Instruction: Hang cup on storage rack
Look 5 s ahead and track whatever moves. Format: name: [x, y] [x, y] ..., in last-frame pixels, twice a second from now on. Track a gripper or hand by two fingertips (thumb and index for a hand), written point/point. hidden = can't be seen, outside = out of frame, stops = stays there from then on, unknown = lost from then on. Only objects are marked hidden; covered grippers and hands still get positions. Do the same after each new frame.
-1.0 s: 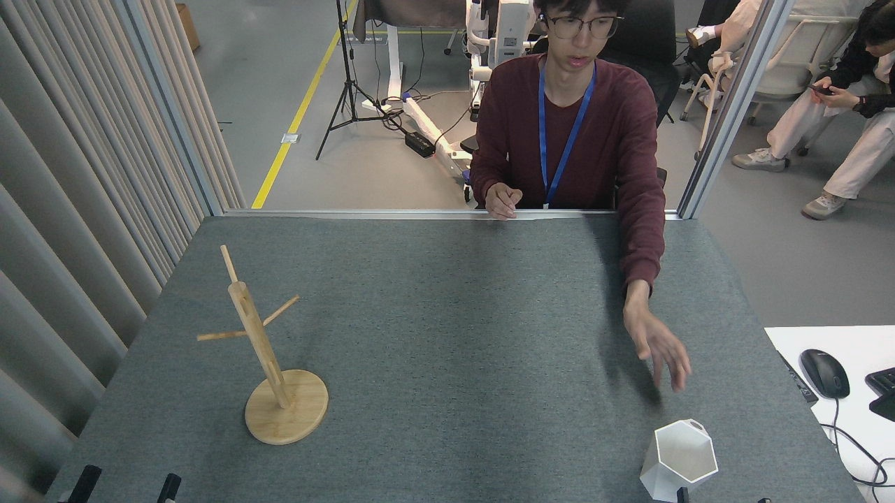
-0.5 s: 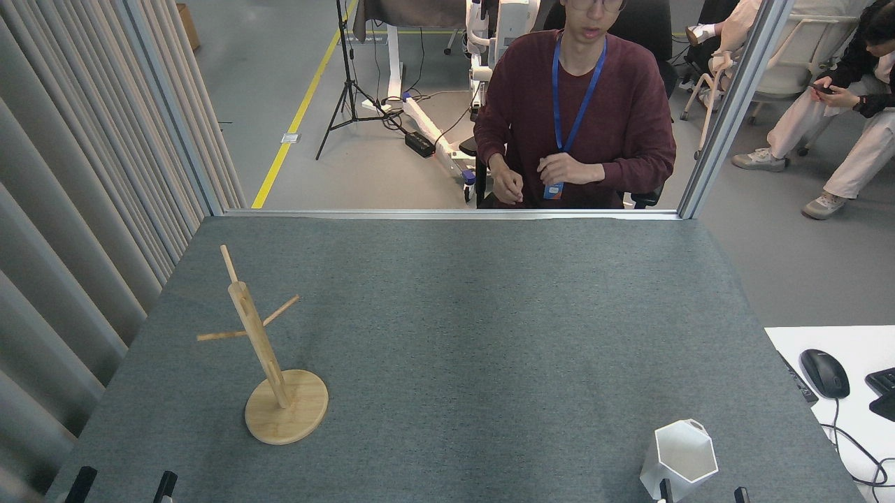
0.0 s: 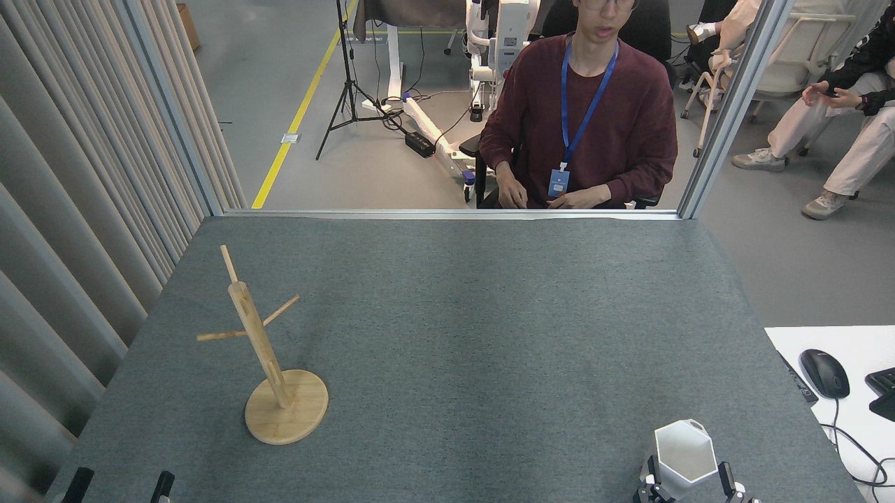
white hexagonal cup: [680, 461] [643, 437] [539, 388] [431, 427] [428, 462] [408, 480] [400, 479] [394, 466] [379, 465] [309, 452] [187, 426]
hand on the right: [557, 198]/[548, 205] [547, 191]/[541, 197] [530, 193]/[526, 201] [534, 201]/[529, 207] stops
robot's left gripper: [91, 464]/[165, 467] [145, 460]/[212, 474] [342, 458]/outside [393, 456]/outside [393, 457]/outside [390, 455]/outside [410, 457]/[429, 481] [406, 446]/[426, 469] [404, 449]/[425, 472] [328, 430]/[352, 448] [170, 399]/[201, 408]
robot's right gripper: [715, 459]/[655, 456] [707, 418]/[669, 416] [554, 384]/[515, 394] [446, 422]/[406, 443] [444, 459]/[404, 483] [421, 478]/outside [423, 482]/outside [435, 465]/outside [572, 389]/[500, 391] [705, 481]/[637, 481] [711, 483]/[642, 483]

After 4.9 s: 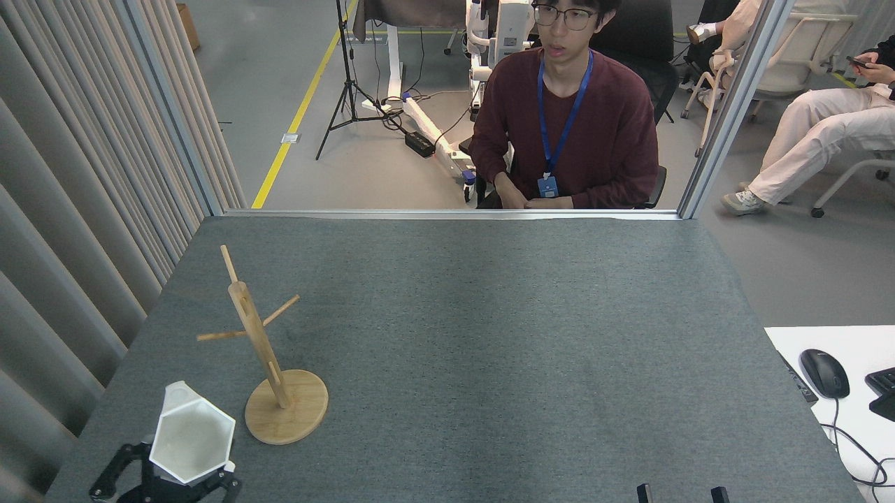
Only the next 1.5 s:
white hexagonal cup: [192, 435] [167, 389] [218, 370] [232, 366]
robot's left gripper: [193, 411]/[223, 421] [159, 373]/[190, 380] [215, 348]/[244, 358] [211, 363]/[270, 385]

